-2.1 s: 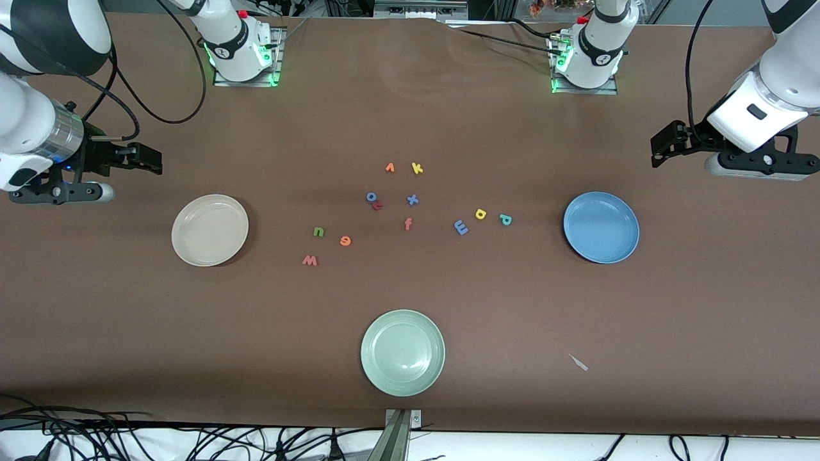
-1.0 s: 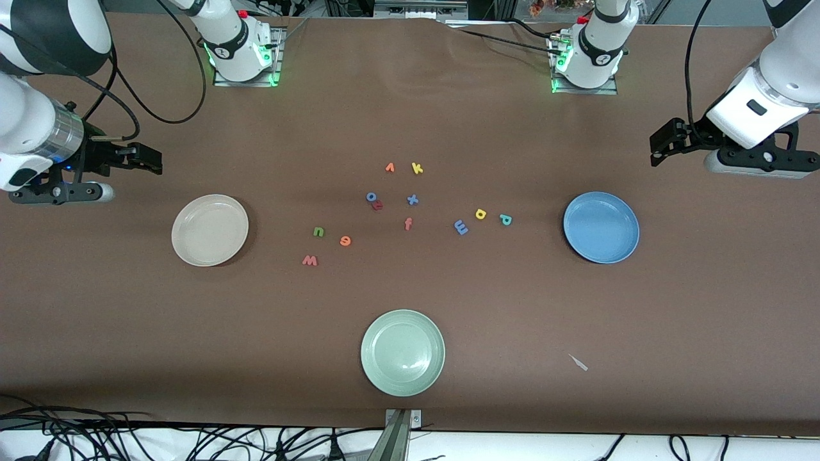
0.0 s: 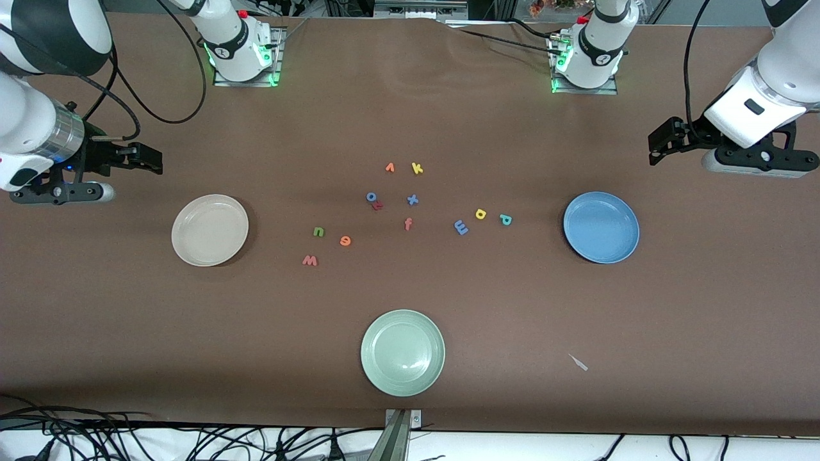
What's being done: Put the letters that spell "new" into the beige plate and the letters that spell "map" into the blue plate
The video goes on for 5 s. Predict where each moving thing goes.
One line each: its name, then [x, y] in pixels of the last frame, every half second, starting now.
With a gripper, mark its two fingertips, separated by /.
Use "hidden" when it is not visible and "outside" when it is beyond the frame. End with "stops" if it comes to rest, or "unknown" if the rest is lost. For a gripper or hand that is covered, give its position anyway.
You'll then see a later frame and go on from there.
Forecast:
robot's left gripper: [652, 160]/[703, 164] [653, 160]/[704, 164] [653, 160]/[705, 164] [653, 160]/[705, 164] [653, 160]/[705, 164] [655, 160]/[707, 164] [656, 160]/[708, 164] [656, 160]/[708, 164] [651, 159]/[702, 163] [655, 150]/[704, 153] [642, 149]/[690, 153]

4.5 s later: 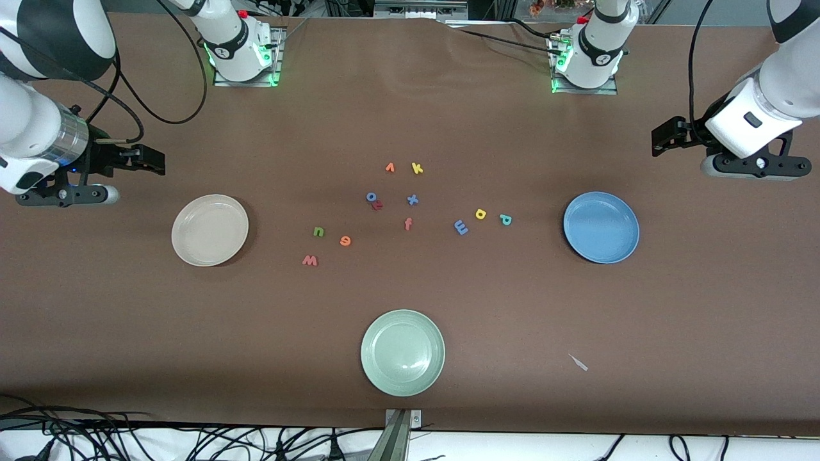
robot's left gripper: [654, 151]/[704, 154] [645, 148]/[694, 152] [579, 182]/[621, 188] [518, 215]/[554, 199] [456, 230]/[483, 209] [446, 235]/[468, 218] [447, 228]/[469, 214] [449, 234]/[463, 224] [459, 230]/[467, 224] [522, 220]/[531, 215] [581, 223]/[591, 220]
robot's right gripper: [114, 173]/[161, 171] [123, 176]/[169, 173] [198, 206]/[241, 199] [264, 223]/[302, 227] [286, 225]/[319, 230] [298, 231]/[329, 236] [309, 229]/[332, 233] [312, 231]/[327, 233] [313, 231]/[324, 233] [303, 230]/[312, 231] [245, 239]/[255, 239]

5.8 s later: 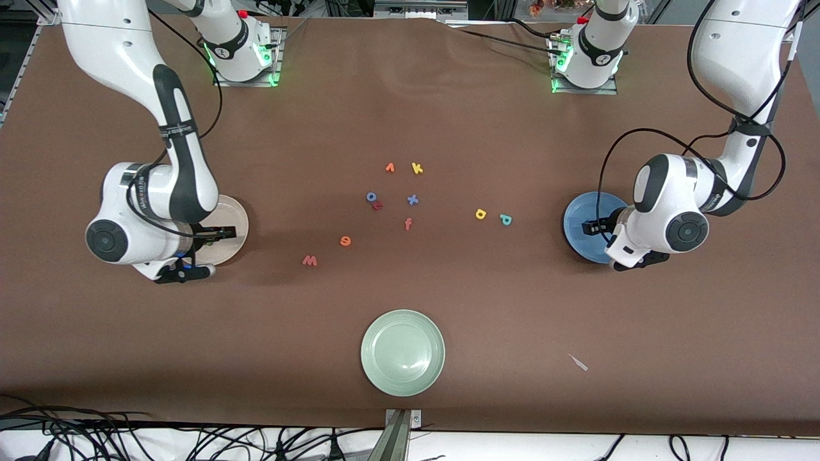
pink letter w: [310, 260] [310, 260] [310, 260] hidden hidden hidden hidden [290, 255] [254, 242] [218, 232] hidden
robot's left gripper: [587, 223]/[613, 217] [596, 218]/[631, 210] [609, 212]/[647, 205] [587, 205]/[625, 198] [522, 213]/[553, 192] [479, 232]/[497, 206] [476, 230]/[488, 210] [475, 229]/[486, 210] [474, 225]/[482, 211] [481, 217]/[486, 209] [531, 226]/[538, 219]
robot's right gripper: [200, 237]/[230, 234] [244, 246]/[277, 233] [270, 261]/[296, 236] [289, 269]/[307, 239] [299, 273]/[313, 242] [302, 273]/[313, 247] [308, 265]/[312, 256] [291, 264]/[297, 256] [248, 247]/[255, 239] [206, 230]/[213, 224] [200, 232]/[221, 224]

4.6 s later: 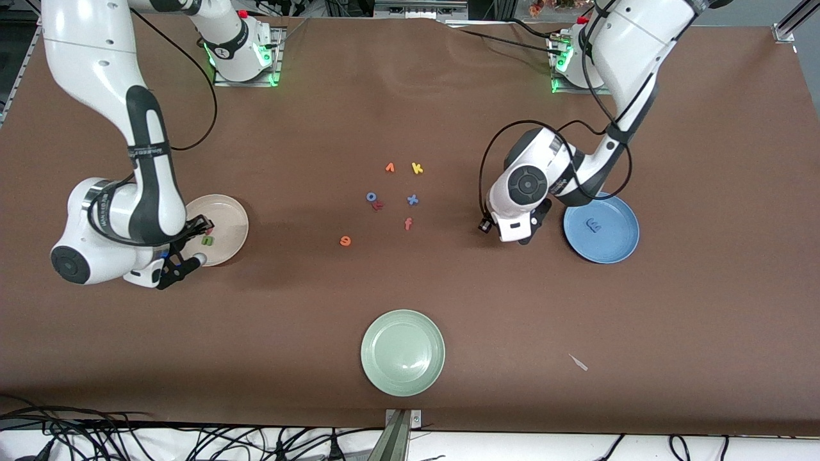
robot's left gripper: [487, 217]/[492, 209] [544, 230]/[551, 223] [579, 231]/[588, 223] [566, 238]/[587, 214] [515, 241]/[527, 212] [504, 234]/[513, 207] [499, 229]/[507, 207] [500, 227]/[504, 216] [501, 226]/[504, 218] [525, 224]/[529, 215] [579, 232]/[585, 224]
robot's right gripper: [203, 229]/[210, 224] [202, 232]/[228, 224] [245, 229]/[278, 227] [290, 228]/[324, 233] [323, 230]/[354, 241] [327, 230]/[356, 243] [331, 229]/[357, 241] [338, 232]/[353, 239] [339, 233]/[353, 240] [345, 237]/[347, 238] [348, 235]/[350, 236]

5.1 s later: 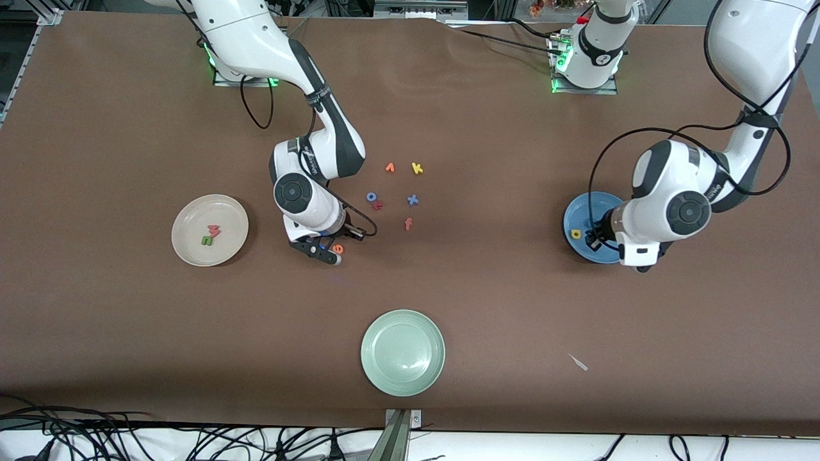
orange letter e: [338, 248] [338, 248] [338, 248] [338, 248] [338, 248] [338, 248] [338, 248] [338, 249] [324, 247] [269, 236] hidden
robot's left gripper: [589, 232]/[595, 225] [603, 239]/[621, 226] [595, 248]/[629, 231] [609, 229]/[653, 221] [649, 200]/[700, 204] [643, 187]/[693, 192] [646, 186]/[697, 192] stops
robot's right gripper: [348, 233]/[352, 235] [325, 235]/[352, 240] [318, 238]/[348, 240] [320, 239]/[347, 241] [325, 242]/[348, 244] [327, 246]/[349, 248] [330, 247]/[348, 249] [333, 248]/[343, 249] [322, 248]/[332, 249] [261, 234]/[271, 234] [220, 219]/[230, 218]

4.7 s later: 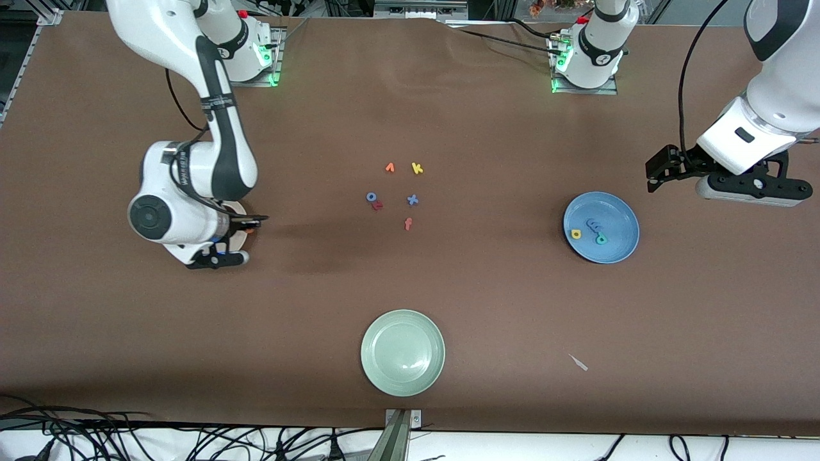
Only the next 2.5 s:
orange letter e: [250, 228] hidden [231, 228] stops
robot's right gripper: [241, 226]/[251, 225] [215, 220]/[227, 219] [207, 223]/[242, 220] [208, 217]/[248, 211] [151, 207]/[196, 197] [105, 172]/[154, 164]

